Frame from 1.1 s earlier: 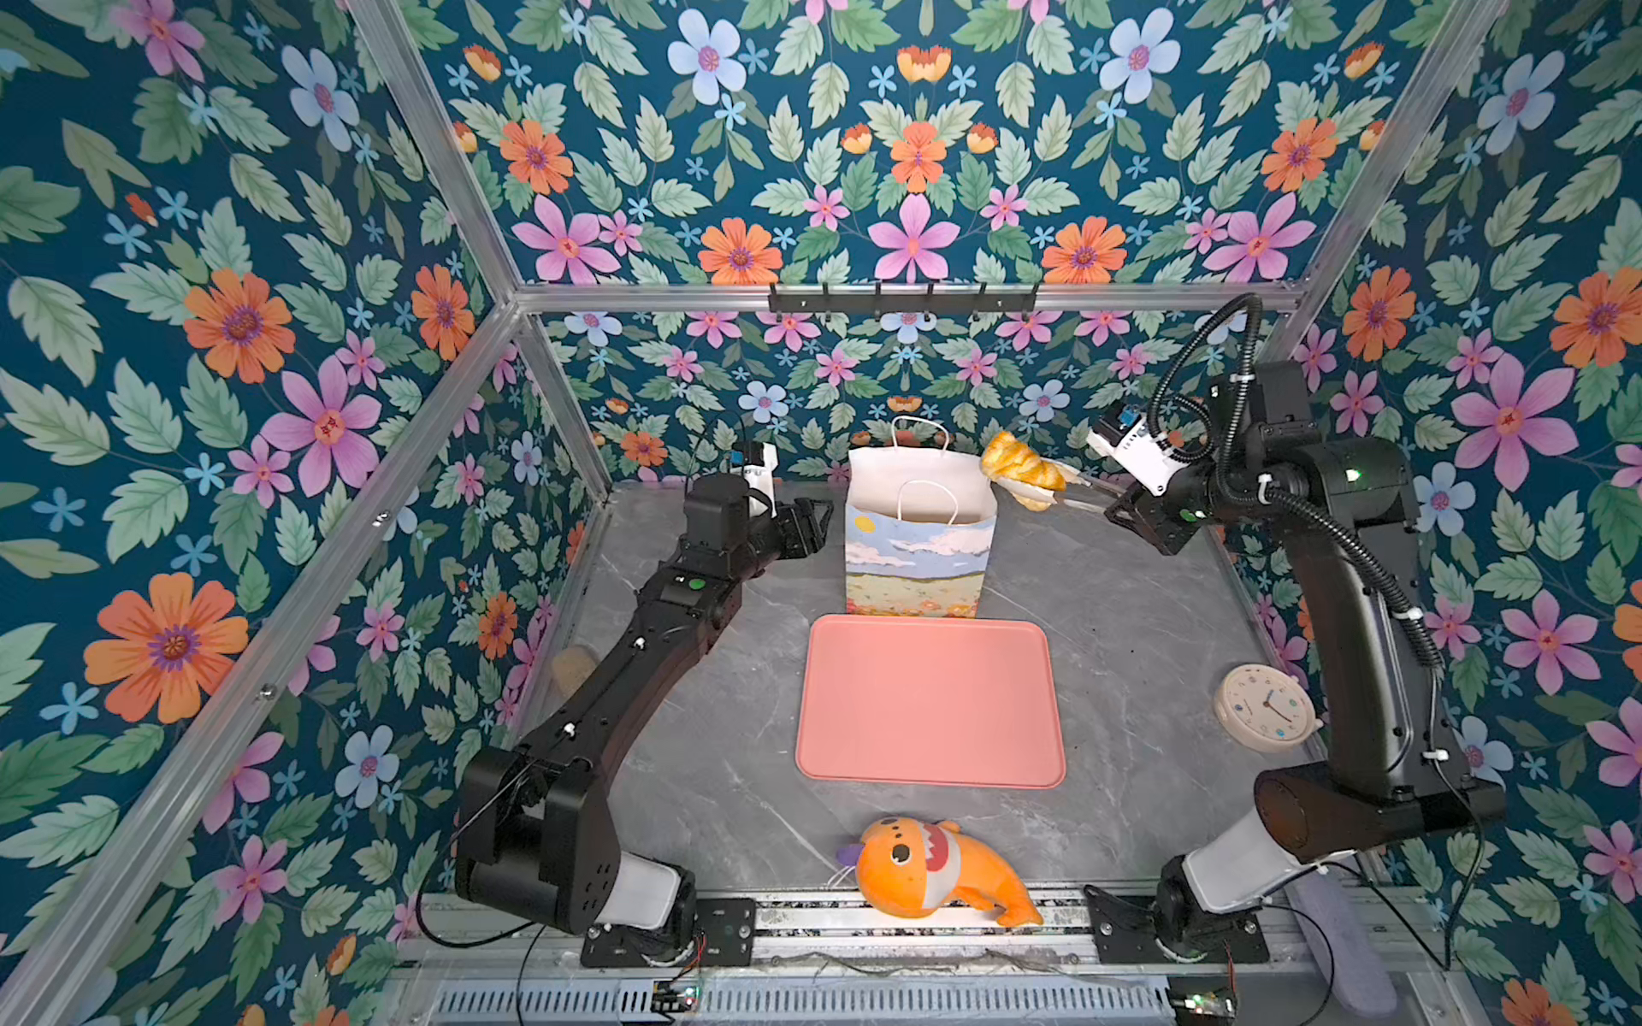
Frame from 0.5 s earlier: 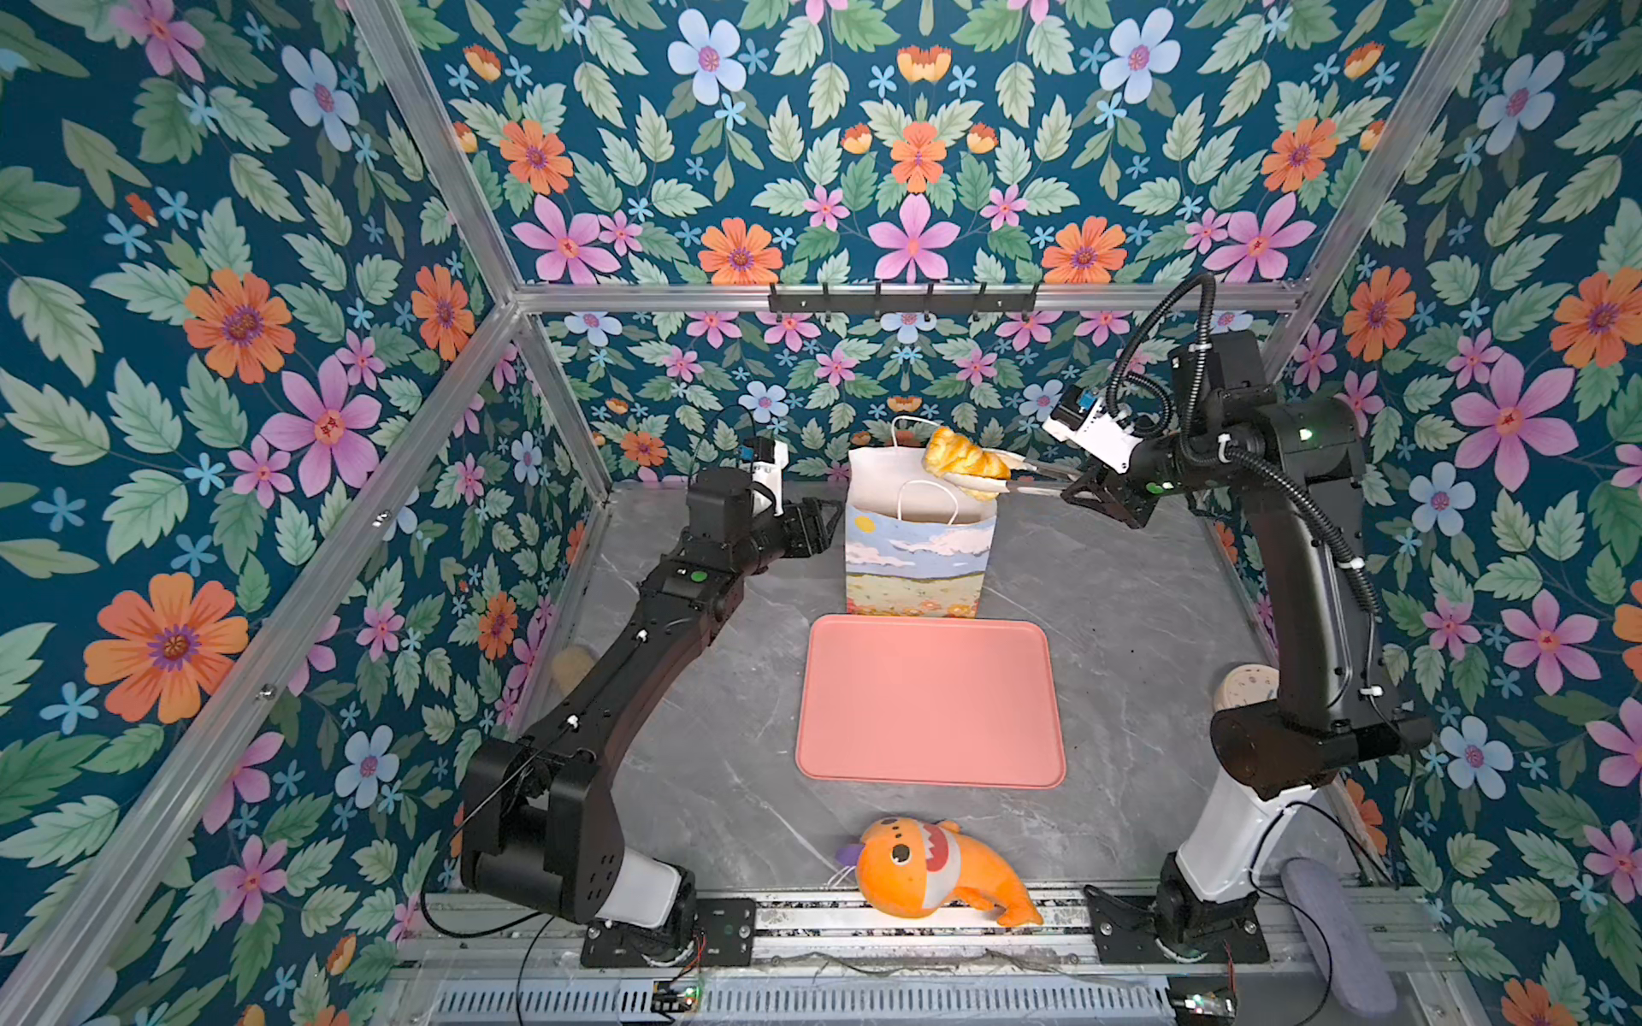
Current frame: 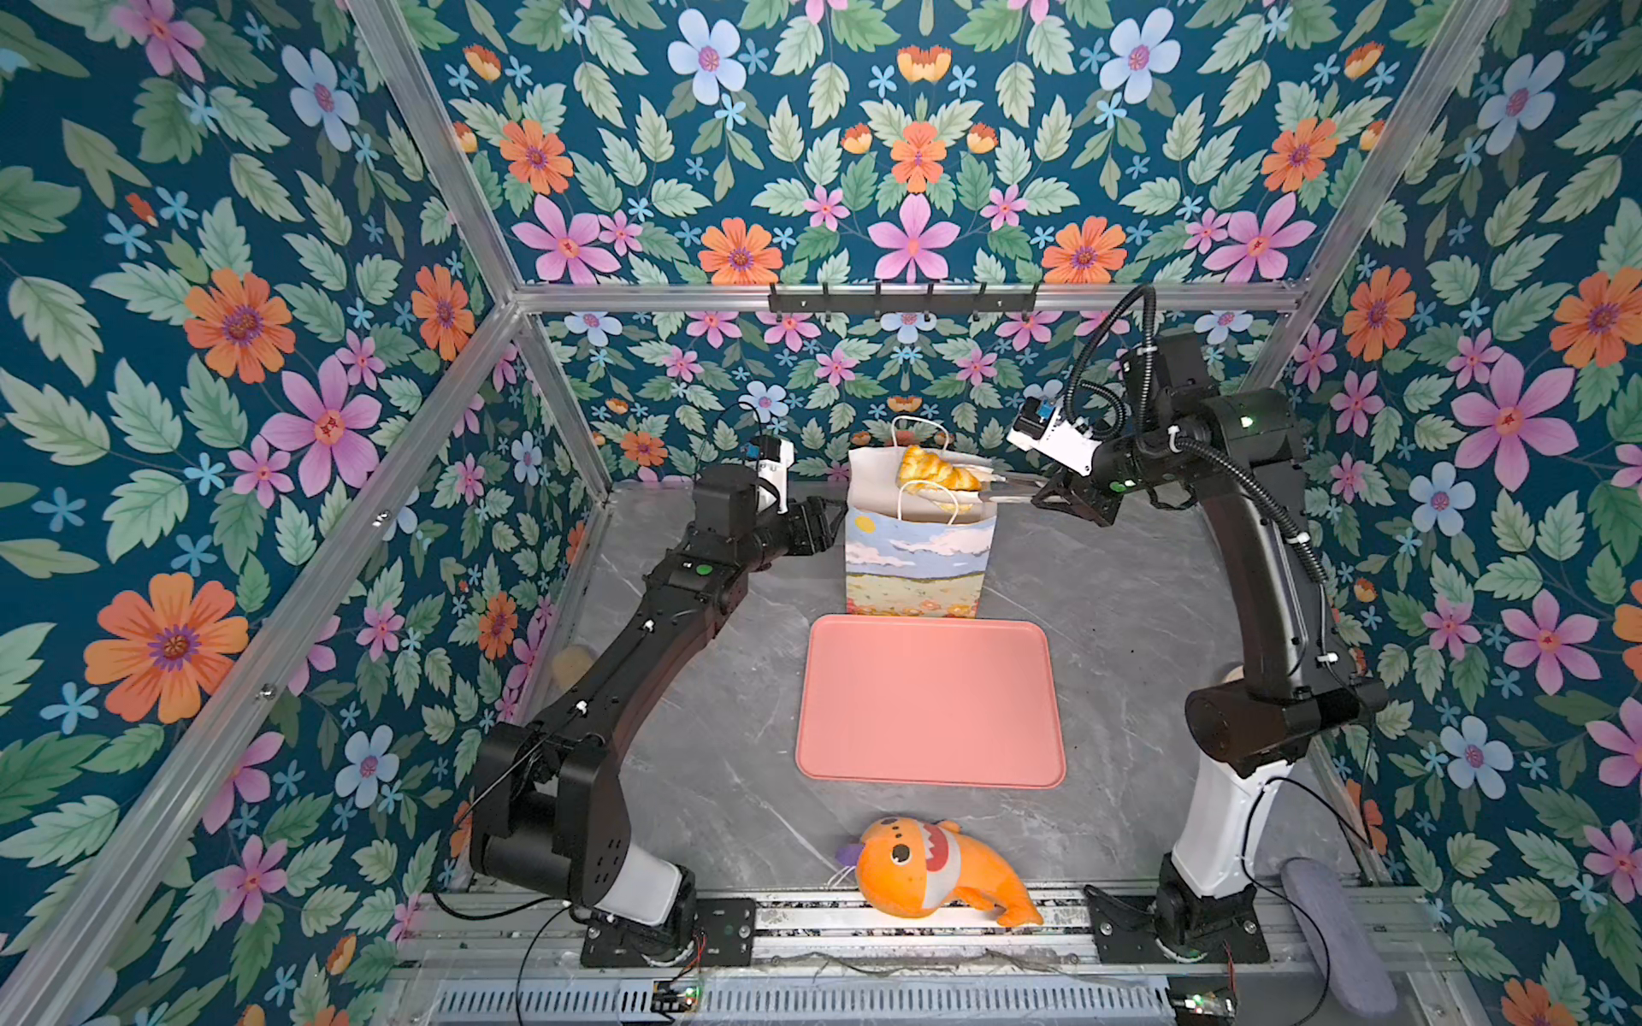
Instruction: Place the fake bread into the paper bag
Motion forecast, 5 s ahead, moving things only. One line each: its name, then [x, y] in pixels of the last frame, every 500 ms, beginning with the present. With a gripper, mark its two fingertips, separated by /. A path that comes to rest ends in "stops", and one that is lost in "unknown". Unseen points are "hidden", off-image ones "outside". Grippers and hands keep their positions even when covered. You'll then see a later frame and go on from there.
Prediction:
golden fake bread: [939, 475] [913, 485] [909, 500] [916, 513] stops
metal tongs with white tips: [995, 485] [970, 487] [961, 489] [978, 483] [1039, 490] [1104, 521] [1106, 595] [1103, 634] stops
robot's left gripper: [812, 508]/[845, 506] [812, 511]/[845, 510] [811, 516]/[844, 514] [809, 512]/[842, 511] [800, 501]/[835, 501] [798, 523]/[832, 522] [797, 543]/[830, 540] [801, 546]/[832, 543] [803, 550]/[835, 548] [802, 552]/[832, 549] [781, 537]/[819, 534]
robot's right gripper: [1037, 501]/[1045, 482] [1009, 505]/[1016, 486] [996, 506]/[1007, 481] [1006, 498]/[1021, 469] [1054, 507]/[1075, 482] [1129, 550]/[1159, 538] [1113, 611]/[1141, 608] [1102, 653]/[1131, 653] [1092, 666]/[1125, 667] [1089, 663]/[1129, 666] [1102, 616]/[1148, 624]

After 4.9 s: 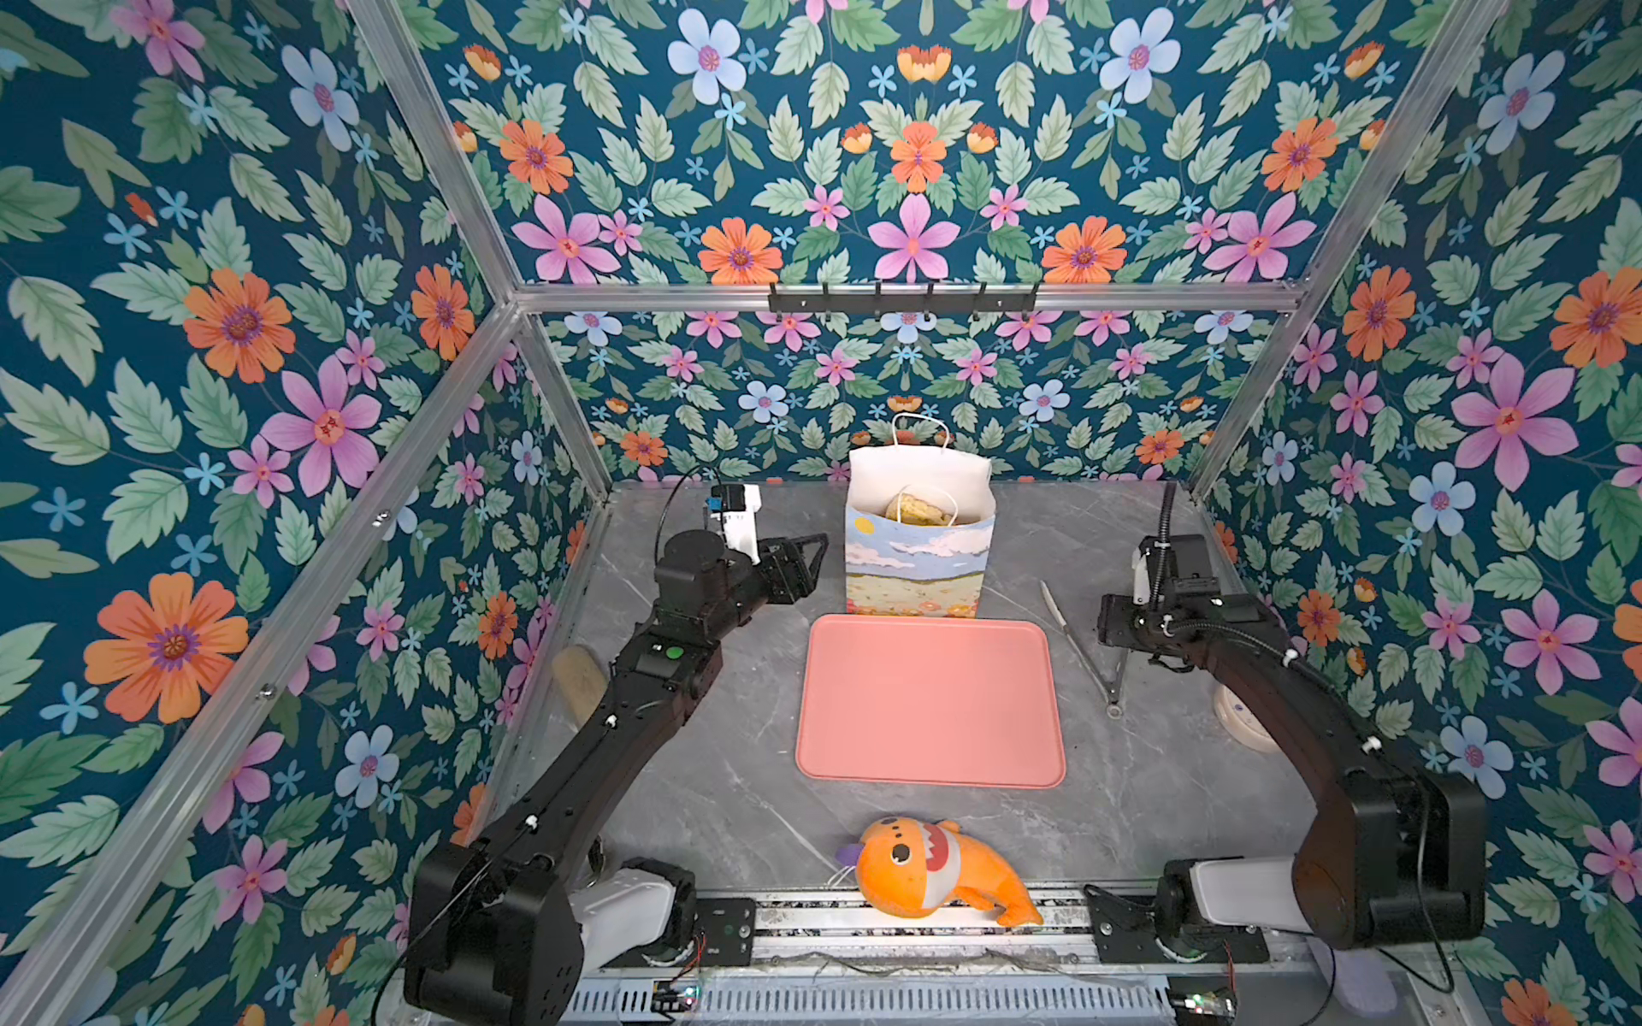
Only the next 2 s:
robot's left gripper: [788, 540]/[824, 538] [680, 583]/[735, 568] [613, 648]/[673, 621] [622, 640]/[683, 619] [632, 632]/[695, 619]
robot's right gripper: [1101, 624]/[1147, 631] [1110, 600]/[1166, 609] [1123, 628]/[1185, 644] [1100, 640]/[1163, 650] [1099, 627]/[1162, 635]

